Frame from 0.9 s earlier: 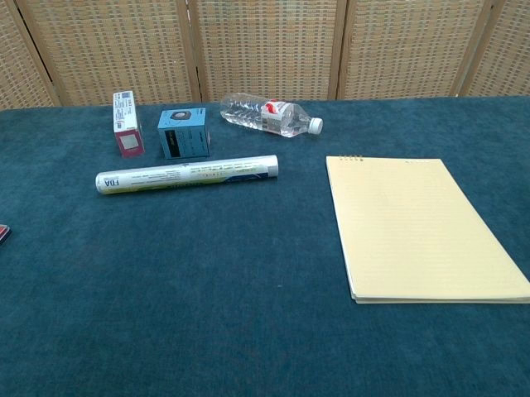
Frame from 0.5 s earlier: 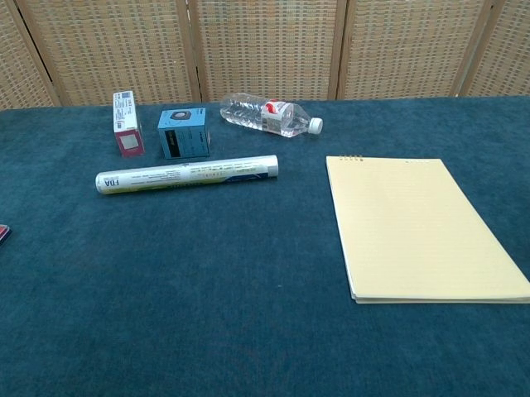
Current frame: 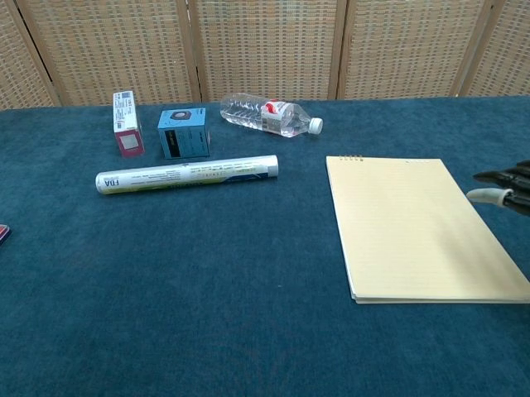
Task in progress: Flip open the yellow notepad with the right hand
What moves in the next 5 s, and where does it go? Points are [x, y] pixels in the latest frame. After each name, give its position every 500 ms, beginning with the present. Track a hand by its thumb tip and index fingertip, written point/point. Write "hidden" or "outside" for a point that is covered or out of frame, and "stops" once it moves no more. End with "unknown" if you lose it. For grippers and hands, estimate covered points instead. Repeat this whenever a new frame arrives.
yellow notepad: [417, 231] [417, 231] [417, 231] [416, 229] [412, 226] [402, 216] [394, 208] [391, 208] [403, 224] [433, 269] [443, 271]
right robot hand: [528, 269]/[466, 195] [510, 292]/[440, 220] [504, 304]/[436, 234] [490, 298]/[428, 232] [483, 291]/[423, 229] [470, 270]/[415, 210] [436, 233]/[389, 177] [419, 221]/[405, 203] [440, 227]/[433, 216] [497, 261]/[494, 247] [512, 231]/[508, 208]

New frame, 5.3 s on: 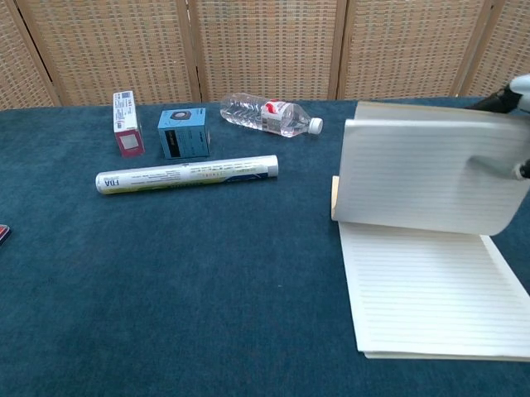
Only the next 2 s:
yellow notepad: [432, 238] [420, 196] [417, 220] [417, 222] [417, 225]
right robot hand: [489, 165]/[479, 134] [436, 82]/[439, 60] [459, 74]/[458, 19] outside outside

